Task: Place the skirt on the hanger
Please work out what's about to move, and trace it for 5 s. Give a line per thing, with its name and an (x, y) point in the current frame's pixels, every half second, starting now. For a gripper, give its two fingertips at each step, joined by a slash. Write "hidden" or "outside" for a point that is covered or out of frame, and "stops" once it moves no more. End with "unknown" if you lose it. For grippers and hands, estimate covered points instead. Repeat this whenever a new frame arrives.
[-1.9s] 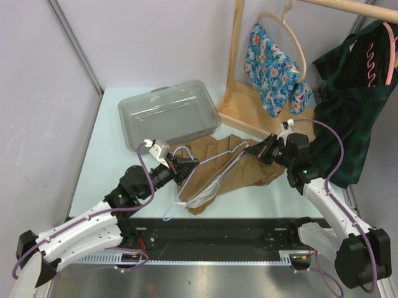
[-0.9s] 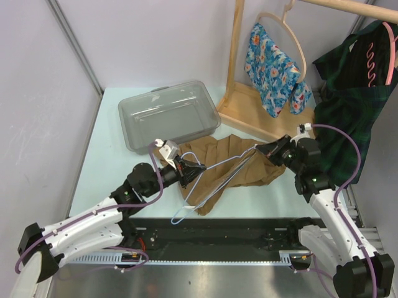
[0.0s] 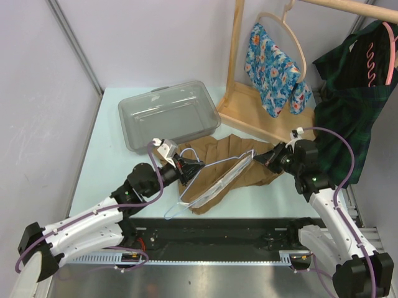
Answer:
light blue wire hanger: (207, 178) (208, 180) (213, 179) (211, 176) (211, 174) (210, 173) (211, 175) (209, 172) (208, 168) (208, 167) (205, 167)
robot's left gripper: (204, 162)/(204, 162) (208, 166)/(208, 166) (211, 165)/(211, 165) (209, 161)/(209, 161) (211, 157)/(211, 157) (207, 153)/(207, 153) (218, 162)/(218, 162) (214, 157)/(214, 157) (215, 150)/(215, 150) (215, 151)/(215, 151) (208, 150)/(208, 150)
robot's right gripper: (254, 158)/(254, 158) (254, 160)/(254, 160) (250, 155)/(256, 161) (258, 150)/(264, 156) (266, 146)/(268, 147) (257, 146)/(259, 147) (259, 146)/(261, 146) (256, 147)/(258, 148) (255, 146)/(258, 147) (249, 143)/(252, 144) (246, 143)/(250, 144)

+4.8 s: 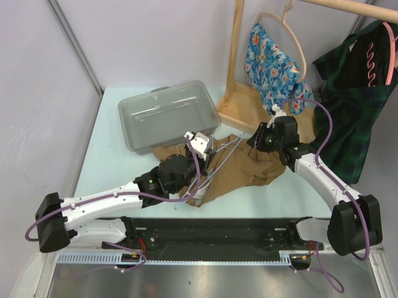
light blue wire hanger: (209, 166) (198, 167) (193, 167) (193, 167) (193, 167) (194, 167) (194, 167) (194, 168) (195, 170) (196, 174) (197, 174)
robot's left gripper: (215, 150)/(215, 150) (197, 146)/(197, 146) (192, 148)/(192, 148) (193, 148)/(193, 148) (194, 148)/(194, 148) (194, 149)/(194, 149) (195, 149)/(195, 149) (195, 149)/(195, 149) (197, 152)/(197, 152) (198, 157)/(198, 157) (199, 159)/(199, 159)
robot's right gripper: (248, 142)/(252, 143) (235, 143)/(240, 142) (227, 137)/(230, 134) (222, 150)/(225, 147) (225, 147)/(228, 144) (223, 144)/(225, 141) (223, 144)/(224, 143) (223, 144)/(224, 143) (224, 142)/(224, 142) (227, 139)/(227, 139) (229, 139)/(229, 139)

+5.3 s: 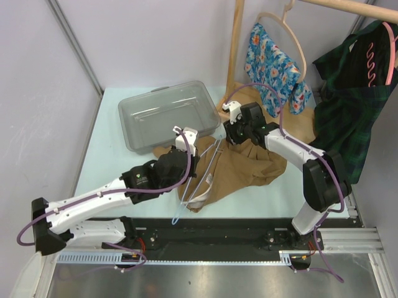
light blue wire hanger: (196, 174) (193, 174) (194, 174) (199, 174) (203, 175) (213, 168) (222, 157) (217, 160) (210, 161) (208, 163) (209, 165)
robot's left gripper: (199, 157)/(199, 157) (196, 157)/(196, 157) (196, 157)/(196, 157) (203, 159)/(203, 159) (206, 161)/(206, 161) (218, 151)/(218, 151) (230, 137)/(230, 137) (223, 140)/(223, 140) (212, 141)/(212, 141) (212, 145)/(212, 145) (214, 147)/(214, 147)
robot's right gripper: (227, 140)/(232, 136) (222, 146)/(227, 142) (226, 148)/(226, 148) (235, 150)/(235, 150) (241, 147)/(241, 147) (251, 158)/(251, 158) (249, 164)/(251, 164) (236, 152)/(240, 150) (226, 155)/(226, 155) (232, 159)/(235, 158) (234, 161)/(239, 159)

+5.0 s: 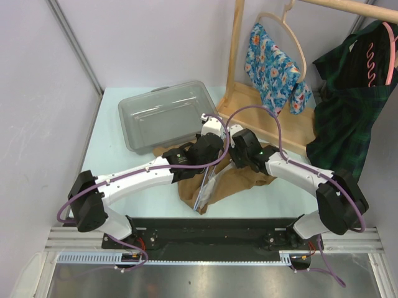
robot's right gripper: (234, 161)/(239, 159) (230, 157)/(235, 153) (232, 161)/(236, 157) (237, 159)/(237, 159) (240, 151)/(240, 151) (230, 160)/(232, 159) (240, 173)/(246, 171) (225, 156)/(230, 154) (229, 160)/(233, 158) (237, 166)/(246, 164) (234, 164)/(242, 163)

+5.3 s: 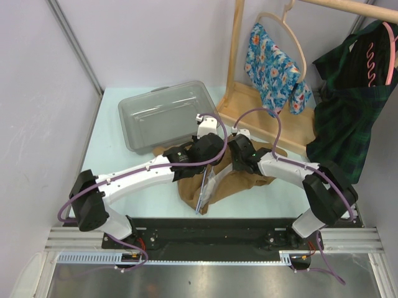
light blue wire hanger: (206, 166) (207, 167) (208, 167) (208, 167) (208, 168) (208, 170) (210, 170) (218, 174) stops
robot's left gripper: (210, 148)/(210, 148) (210, 150)/(210, 150) (213, 149)/(213, 149) (213, 149)/(213, 149) (212, 151)/(212, 151) (212, 151)/(212, 151) (213, 154)/(213, 154) (222, 163)/(222, 163) (223, 164)/(223, 164) (221, 166)/(221, 166) (219, 166)/(219, 166)
robot's right gripper: (236, 165)/(240, 164) (243, 157)/(243, 157) (233, 162)/(238, 161) (229, 164)/(238, 163) (236, 164)/(236, 164) (250, 156)/(250, 156) (257, 154)/(257, 154) (258, 152)/(258, 152) (261, 151)/(261, 151) (262, 149)/(262, 149) (260, 145)/(260, 145)

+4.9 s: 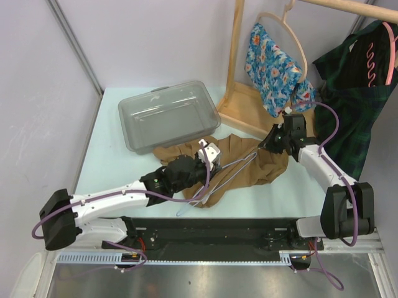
light blue wire hanger: (218, 178) (213, 171) (213, 171) (214, 174) (215, 174) (216, 175) stops

